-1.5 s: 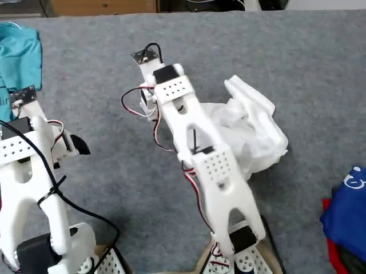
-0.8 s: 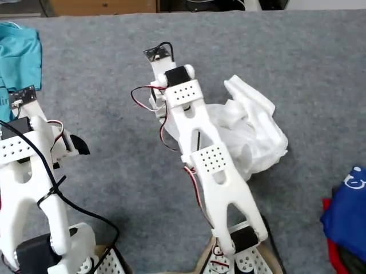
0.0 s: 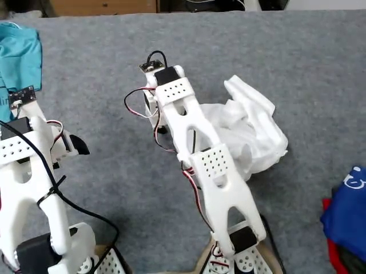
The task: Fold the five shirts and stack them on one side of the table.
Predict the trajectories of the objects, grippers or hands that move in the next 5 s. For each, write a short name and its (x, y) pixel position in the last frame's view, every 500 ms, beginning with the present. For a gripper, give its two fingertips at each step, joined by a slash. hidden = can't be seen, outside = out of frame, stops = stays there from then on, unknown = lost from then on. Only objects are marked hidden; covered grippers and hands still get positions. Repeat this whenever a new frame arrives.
white printed t-shirt: (233, 130) (233, 129) (232, 129) (232, 128) (244, 123) (257, 118) (259, 114) (259, 114) (259, 114) (260, 114) (262, 114)
left gripper: (89, 154)/(59, 167) (90, 156)/(60, 170) (91, 159)/(60, 173) (92, 161)/(61, 175) (146, 159)/(119, 169) (200, 156)/(176, 163) (218, 140)/(192, 141) (205, 139)/(183, 136) (193, 145)/(177, 135) (204, 147)/(188, 138) (217, 142)/(194, 136)
right gripper: (164, 133)/(186, 119) (168, 125)/(185, 115) (173, 117)/(184, 111) (177, 108)/(183, 106) (239, 89)/(245, 88) (301, 70)/(307, 71) (313, 69)/(319, 70) (313, 69)/(319, 71) (311, 70)/(317, 72) stops

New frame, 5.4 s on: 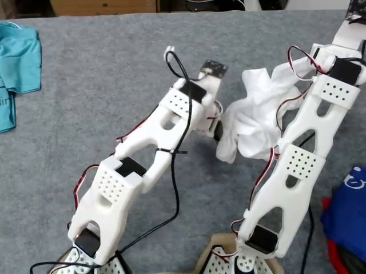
white printed t-shirt: (262, 114) (259, 114) (256, 116) (249, 116) (227, 112) (234, 118) (236, 123) stops
left gripper: (218, 141)/(196, 134) (220, 131)/(198, 126) (212, 139)/(194, 132) (200, 124)/(195, 123) (175, 87)/(169, 86) (189, 133)/(182, 129) (193, 139)/(175, 134) (191, 131)/(166, 122) (190, 142)/(167, 127) (178, 142)/(165, 125) (174, 131)/(167, 123)
right gripper: (310, 70)/(316, 72) (307, 71)/(312, 73) (305, 71)/(311, 73) stops

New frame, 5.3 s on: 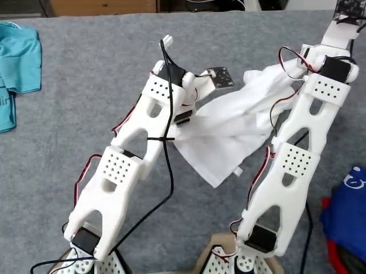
white printed t-shirt: (233, 123) (230, 121) (222, 87) (214, 60) (209, 143) (212, 101) (197, 89) (192, 87) (186, 82) (186, 93) (186, 106)
left gripper: (172, 127)/(168, 123) (173, 114)/(170, 110) (136, 70)/(130, 66) (50, 35)/(43, 27) (23, 117)/(15, 107) (65, 73)/(58, 66) (97, 58)/(92, 55) (104, 63)/(99, 61) (93, 50)/(88, 49) (94, 65)/(89, 63) (97, 69)/(91, 68)
right gripper: (302, 70)/(308, 72) (297, 70)/(303, 71) (306, 37)/(312, 39) (356, 6)/(363, 8) outside (332, 9)/(339, 10) (286, 11)/(292, 12) (267, 15)/(273, 15) (264, 14)/(270, 15) (265, 31)/(271, 33) (265, 57)/(271, 58)

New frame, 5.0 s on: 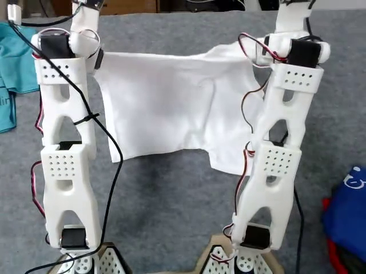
white printed t-shirt: (186, 106) (189, 113) (191, 119) (191, 121) (191, 122) (190, 123) (190, 124) (189, 126) (189, 126) (189, 124) (186, 118)
left gripper: (97, 69)/(91, 68) (102, 102)/(97, 100) (105, 126)/(100, 124) (106, 138)/(101, 135) (108, 144)/(103, 141) (114, 142)/(103, 138) (124, 138)/(102, 131) (134, 134)/(101, 124) (129, 113)/(111, 111) (129, 105)/(118, 104) (122, 100)/(116, 99)
right gripper: (265, 57)/(271, 58) (269, 65)/(275, 66) (271, 90)/(277, 91) (270, 125)/(276, 127) (272, 140)/(278, 142) (273, 138)/(281, 140) (271, 128)/(284, 130) (270, 118)/(288, 120) (242, 90)/(260, 90) (243, 94)/(253, 94) (247, 89)/(253, 90)

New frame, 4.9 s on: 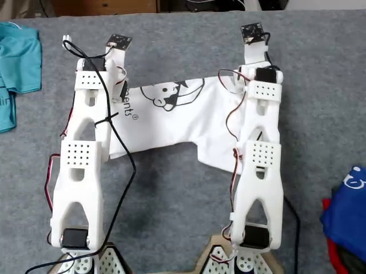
white printed t-shirt: (186, 118) (186, 117) (185, 116) (185, 116) (185, 116) (185, 116) (185, 116) (186, 116) (186, 116) (183, 113) (180, 112)
left gripper: (122, 101)/(116, 100) (121, 94)/(114, 93) (122, 90)/(111, 89) (118, 110)/(107, 108) (108, 132)/(99, 130) (101, 140)/(94, 138) (101, 141)/(94, 139) (100, 142)/(93, 140) (100, 143)/(93, 141) (99, 143)/(92, 141) (93, 142)/(86, 141)
right gripper: (246, 90)/(252, 90) (247, 87)/(255, 87) (252, 84)/(264, 83) (257, 97)/(269, 90) (254, 137)/(262, 123) (249, 170)/(252, 152) (246, 171)/(249, 155) (246, 165)/(249, 154) (246, 158)/(249, 153) (251, 122)/(253, 117) (241, 101)/(242, 96)

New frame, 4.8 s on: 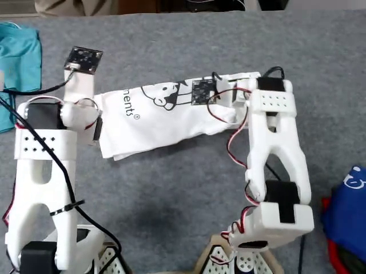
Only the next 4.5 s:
white printed t-shirt: (181, 112) (178, 111) (178, 111) (178, 111) (178, 111) (178, 111) (178, 111) (178, 111) (181, 111) (161, 113)
left gripper: (95, 142)/(88, 141) (89, 141)/(82, 140) (89, 142)/(82, 141) (90, 143)/(82, 142) (101, 138)/(86, 138) (111, 130)/(86, 133) (117, 133)/(93, 137) (122, 137)/(98, 141) (122, 140)/(109, 141) (94, 134)/(88, 135)
right gripper: (245, 108)/(246, 103) (235, 91)/(236, 86) (236, 86)/(239, 78) (240, 84)/(245, 72) (256, 96)/(264, 82) (267, 117)/(279, 100) (268, 118)/(280, 102) (268, 118)/(280, 102) (268, 118)/(280, 102) (268, 114)/(280, 99)

